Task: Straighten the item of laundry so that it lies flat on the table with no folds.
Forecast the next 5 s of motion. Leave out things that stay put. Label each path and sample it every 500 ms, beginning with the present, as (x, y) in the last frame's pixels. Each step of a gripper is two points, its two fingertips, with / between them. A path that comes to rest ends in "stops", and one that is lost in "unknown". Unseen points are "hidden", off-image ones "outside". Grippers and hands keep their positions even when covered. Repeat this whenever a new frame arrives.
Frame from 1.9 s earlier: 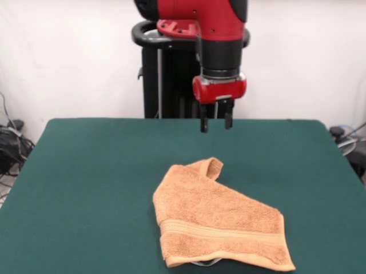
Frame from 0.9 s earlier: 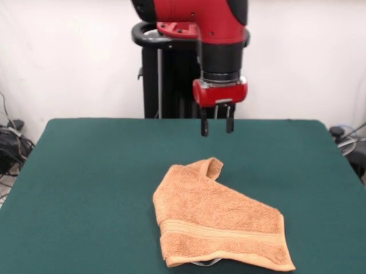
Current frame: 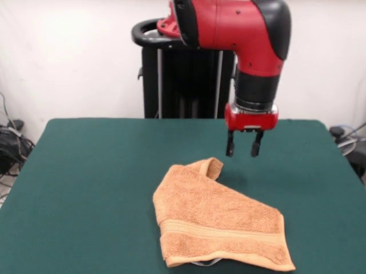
gripper: (254, 152)/(238, 153) (249, 163)/(231, 161) (234, 163)/(216, 158) (209, 163)/(192, 157) (180, 176)/(162, 169) (169, 180)/(152, 173) (181, 163)/(163, 156) (200, 150)/(182, 145) (204, 161)/(186, 156) (199, 177)/(181, 172) (199, 176)/(182, 172)

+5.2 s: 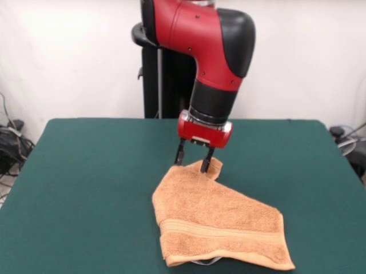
gripper: (203, 168)/(186, 163) (208, 157)/(191, 152) (209, 160)/(192, 156) (216, 165)/(199, 161) (230, 163)/(213, 160) (253, 164)/(235, 162) (253, 162)/(236, 159) (238, 161)/(221, 156) (220, 164)/(204, 158) (222, 166)/(205, 160) (226, 168)/(209, 162)

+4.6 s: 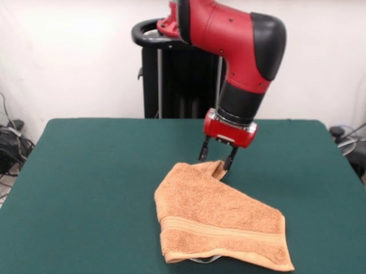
orange towel: (215, 219) (215, 219) (214, 219) (214, 219) (214, 219) (213, 219) (213, 217) (211, 206) (210, 187) (213, 163) (223, 133)
gripper: (224, 167)/(207, 161) (224, 168)/(207, 162) (213, 169)/(196, 164) (212, 173)/(195, 168) (210, 173)/(195, 169) (203, 172)/(203, 172) (205, 169)/(205, 169) (202, 144)/(202, 144) (205, 118)/(205, 118) (213, 92)/(213, 92) (229, 53)/(229, 53)

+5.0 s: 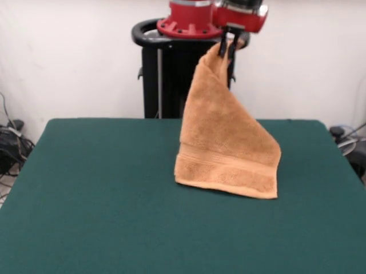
orange towel: (222, 135) (229, 120) (234, 102) (239, 82) (233, 77) (190, 74) (184, 83) (174, 94) (162, 106) (152, 124) (151, 142)
gripper: (228, 57)/(228, 57) (236, 29)/(236, 29) (244, 4)/(244, 4) outside outside outside outside outside (154, 1)/(154, 1) (138, 29)/(138, 29) (142, 51)/(142, 51)

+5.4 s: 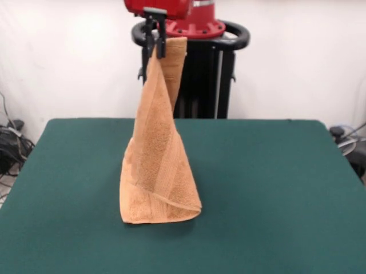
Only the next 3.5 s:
orange towel: (158, 149) (163, 152) (168, 156) (174, 162) (180, 167) (182, 170) (184, 170) (185, 166)
gripper: (158, 56)/(158, 56) (176, 61)/(176, 61) (180, 71)/(180, 71) (189, 82)/(189, 82) (198, 92)/(198, 92) (207, 101)/(207, 101) (214, 106)/(214, 106) (221, 100)/(221, 100)

